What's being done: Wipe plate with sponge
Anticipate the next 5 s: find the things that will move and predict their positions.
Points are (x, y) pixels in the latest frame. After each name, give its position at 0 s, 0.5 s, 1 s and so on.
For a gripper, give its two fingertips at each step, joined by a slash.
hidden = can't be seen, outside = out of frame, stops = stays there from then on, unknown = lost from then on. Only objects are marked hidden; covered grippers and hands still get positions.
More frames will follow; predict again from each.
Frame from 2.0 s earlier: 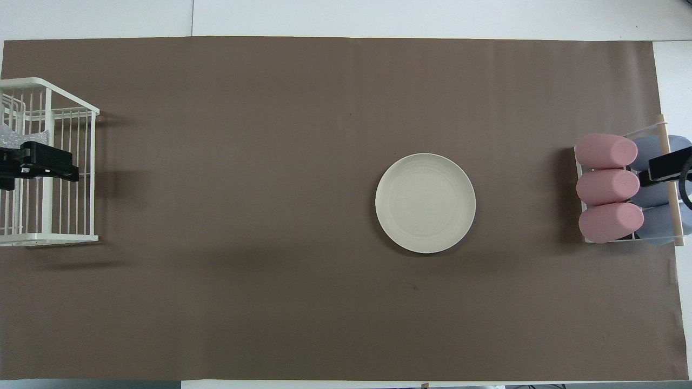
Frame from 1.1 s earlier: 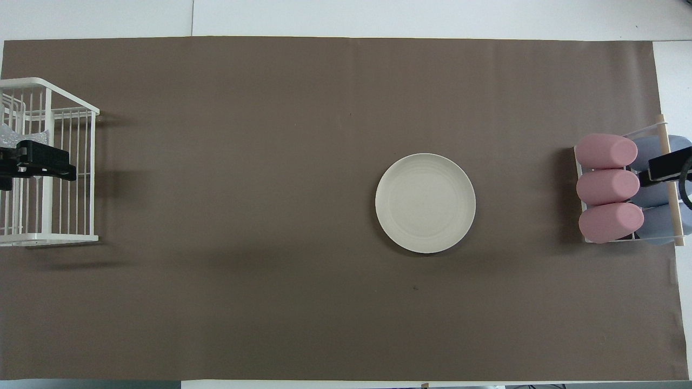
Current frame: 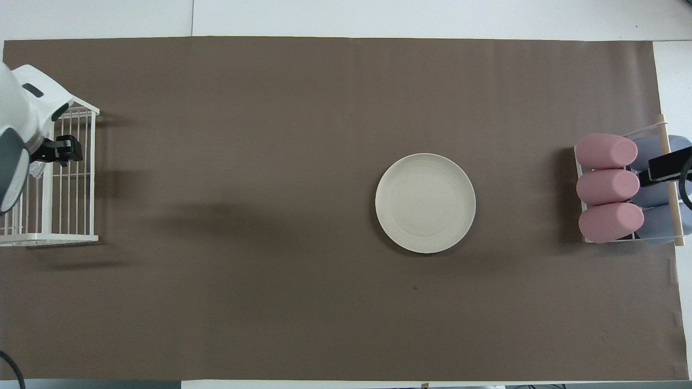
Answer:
silver mesh sponge: (22, 149) hidden hidden hidden hidden hidden (77, 152) (145, 151) (200, 166) (254, 200) (297, 222)
robot's left gripper: (66, 157)/(2, 157) (69, 154)/(11, 147) (60, 157)/(14, 151) (42, 157)/(24, 155) (32, 154)/(29, 154) (9, 134)/(6, 134) (73, 146)/(70, 147) (137, 144)/(135, 145) (190, 162)/(189, 164) (234, 197)/(234, 198) (281, 224)/(281, 225)
robot's right gripper: outside/(645, 179) outside/(645, 179) outside/(645, 179) (685, 179)/(625, 177) (678, 198)/(624, 165) (659, 212)/(621, 165) (646, 224)/(611, 176) (589, 221)/(565, 171) (552, 231)/(534, 180) (521, 227)/(509, 174) (455, 243)/(439, 192)

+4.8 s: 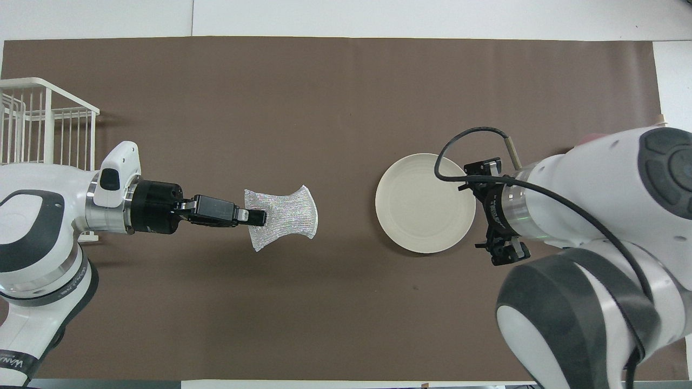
silver mesh sponge: (281, 216) (322, 230) (331, 230) (333, 232) (332, 233) (332, 233) (328, 235) (335, 232) (358, 221) (420, 192) (431, 196)
robot's left gripper: (261, 216)/(261, 217) (303, 231)/(303, 231) (315, 231)/(315, 231) (314, 233)/(314, 233) (314, 234)/(314, 234) (314, 234)/(314, 234) (315, 235)/(315, 235) (314, 234)/(313, 235) (282, 220)/(283, 225) (225, 218)/(221, 223) (181, 203)/(160, 211)
robot's right gripper: (481, 240)/(465, 189) (413, 251)/(394, 202) (384, 269)/(364, 220) (370, 247)/(355, 197) (356, 253)/(342, 203) (350, 254)/(338, 208) (343, 236)/(341, 227) (347, 234)/(346, 229) (388, 212)/(388, 207) (438, 189)/(438, 184) (441, 201)/(441, 197)

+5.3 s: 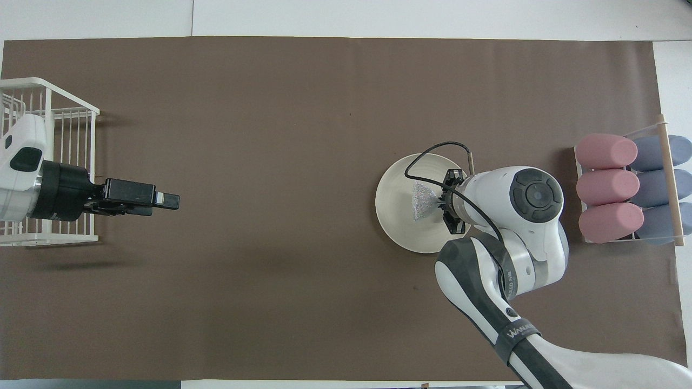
silver mesh sponge: (430, 200) (426, 198) (398, 202) (409, 199) (435, 193) (417, 201) (398, 207) (418, 191) (432, 187) (418, 203) (408, 206)
robot's left gripper: (157, 204)/(124, 208) (126, 209)/(73, 209) (92, 219)/(30, 219) (82, 219)/(19, 220) (82, 219)/(19, 220) (77, 226)/(11, 227) (70, 250)/(4, 251) (69, 251)/(2, 253) (67, 251)/outside (64, 253)/outside (53, 266)/outside
robot's right gripper: (440, 206)/(439, 202) (436, 198)/(436, 194) (396, 209)/(396, 205) (423, 198)/(423, 194) (457, 193)/(457, 189) (439, 200)/(439, 196) (402, 214)/(402, 210) (428, 189)/(429, 185) (444, 185)/(445, 181) (427, 209)/(428, 205) (413, 215)/(414, 211)

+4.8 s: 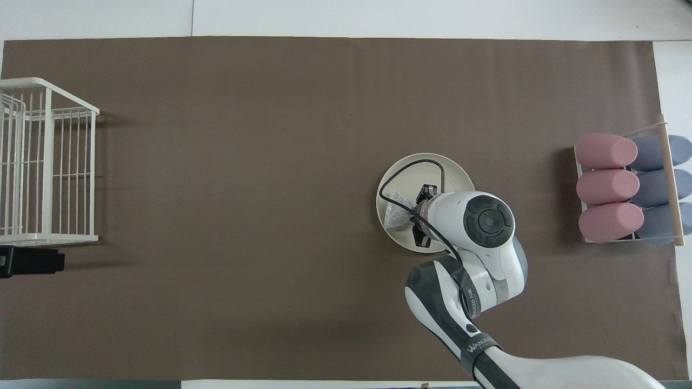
silver mesh sponge: (402, 212) (417, 197) (426, 193) (410, 211) (377, 217) (357, 229) (369, 227) (371, 230) (375, 226) stops
robot's left gripper: (54, 263)/outside (38, 264)/outside (40, 257)/outside (42, 253)/outside (45, 252)/outside (140, 212)/(107, 228) (191, 184)/(178, 205) (272, 182)/(266, 204) (354, 208)/(338, 226) (361, 215)/(346, 229) (363, 218)/(351, 229)
robot's right gripper: (414, 216)/(414, 212) (427, 199)/(428, 195) (441, 200)/(441, 196) (428, 214)/(428, 209) (393, 221)/(393, 217) (377, 235)/(376, 229) (392, 233)/(392, 227) (393, 236)/(393, 230) (396, 233)/(396, 227) stops

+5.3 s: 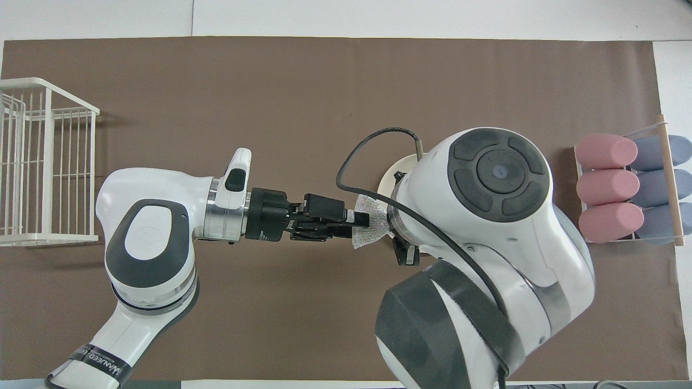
silver mesh sponge: (376, 220) (376, 220) (377, 220) (371, 218) (325, 204) (252, 194) (188, 202) hidden hidden hidden hidden
robot's left gripper: (366, 218)/(354, 230) (365, 222)/(363, 224) (364, 222)/(363, 223) (357, 218)/(356, 219) (304, 204)/(303, 205) (240, 189)/(239, 190) (160, 203)/(158, 203) (72, 203)/(69, 203) (19, 169)/(16, 169) outside (25, 152)/(23, 151)
robot's right gripper: (396, 227)/(396, 221) (396, 227)/(396, 221) (396, 227)/(396, 221) (426, 233)/(424, 188) (531, 221)/(505, 172) (631, 215)/(584, 180) (633, 204)/(578, 189) (642, 176)/(586, 171) (635, 165)/(581, 160) (639, 167)/(585, 162) (641, 171)/(586, 166)

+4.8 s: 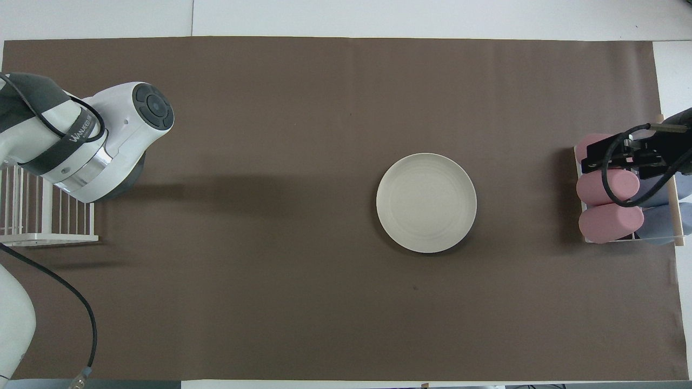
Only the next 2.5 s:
robot's left gripper: (21, 153)/(18, 152) (31, 148)/(29, 147) (55, 152)/(25, 144) (80, 156)/(24, 145) (86, 133)/(23, 138) (59, 120)/(1, 142)
robot's right gripper: (640, 171)/(585, 166) (650, 168)/(595, 162) (664, 167)/(609, 163) (670, 159)/(615, 156) stops

